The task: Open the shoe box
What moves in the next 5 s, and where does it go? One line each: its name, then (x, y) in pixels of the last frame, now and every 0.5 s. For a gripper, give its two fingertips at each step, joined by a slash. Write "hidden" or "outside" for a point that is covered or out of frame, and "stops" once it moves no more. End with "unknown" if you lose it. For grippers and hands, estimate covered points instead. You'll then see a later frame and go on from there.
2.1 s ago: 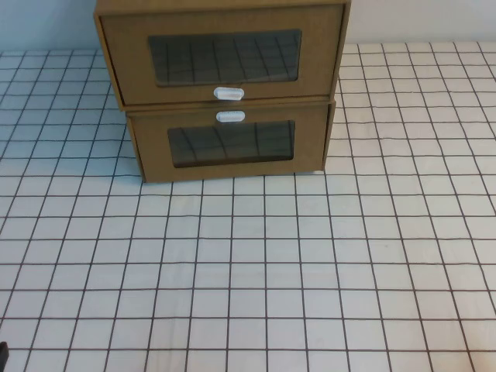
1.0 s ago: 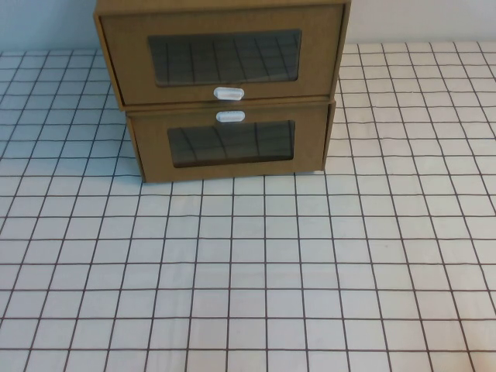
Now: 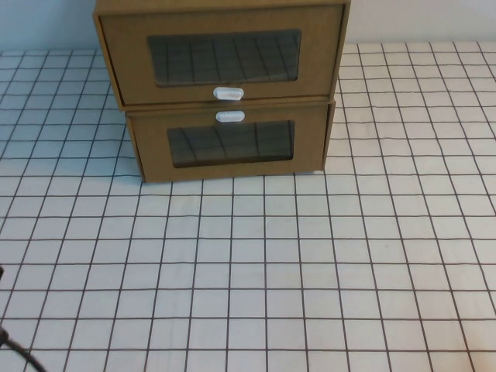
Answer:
brown cardboard shoe box drawer: (225, 54) (225, 54) (225, 54) (225, 54) (225, 54) (225, 54) (225, 57) (226, 62) stops
right gripper: outside outside outside outside outside outside outside outside (269, 129)/(253, 171) (238, 113)/(231, 157) (236, 93)/(230, 130)

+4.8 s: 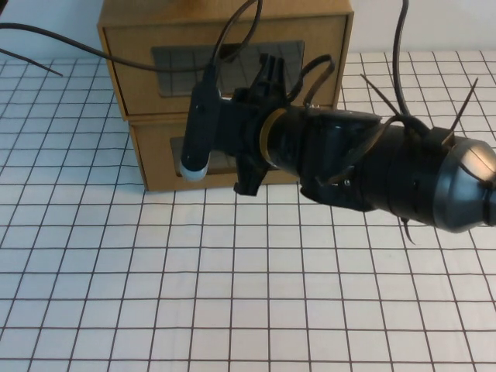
brown cardboard shoe box drawer: (227, 65) (227, 65) (227, 65) (226, 63) (225, 62) (230, 67) (235, 87) (239, 101) (238, 110) (235, 113) (235, 113)
right gripper: (238, 93)/(231, 135) (234, 94)/(229, 122) (232, 92)/(229, 115) (229, 93)/(229, 103) (229, 92)/(228, 102) (234, 104)/(233, 113) (240, 144)/(238, 153) (245, 175)/(243, 184) (248, 199)/(245, 208) (288, 196)/(275, 220) (328, 184)/(306, 222)

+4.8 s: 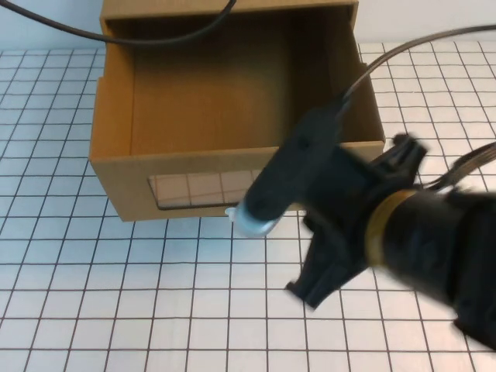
left gripper: outside outside outside (0, 296)/(2, 299) (6, 304)/(14, 307) (9, 308)/(22, 312) (9, 308)/(22, 312) (9, 308)/(22, 312) (9, 309)/(22, 313) (10, 309)/(23, 313) (8, 316)/(20, 319)

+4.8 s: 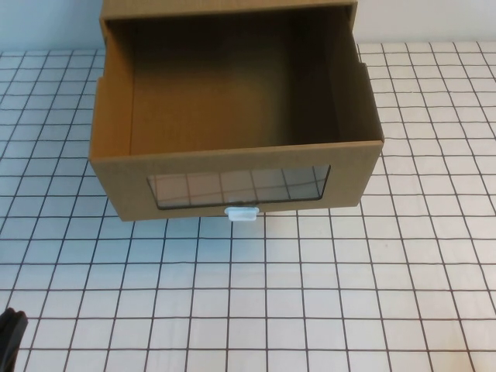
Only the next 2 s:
left gripper: (10, 310)/(23, 314) (5, 325)/(14, 328) (1, 340)/(5, 341) stops

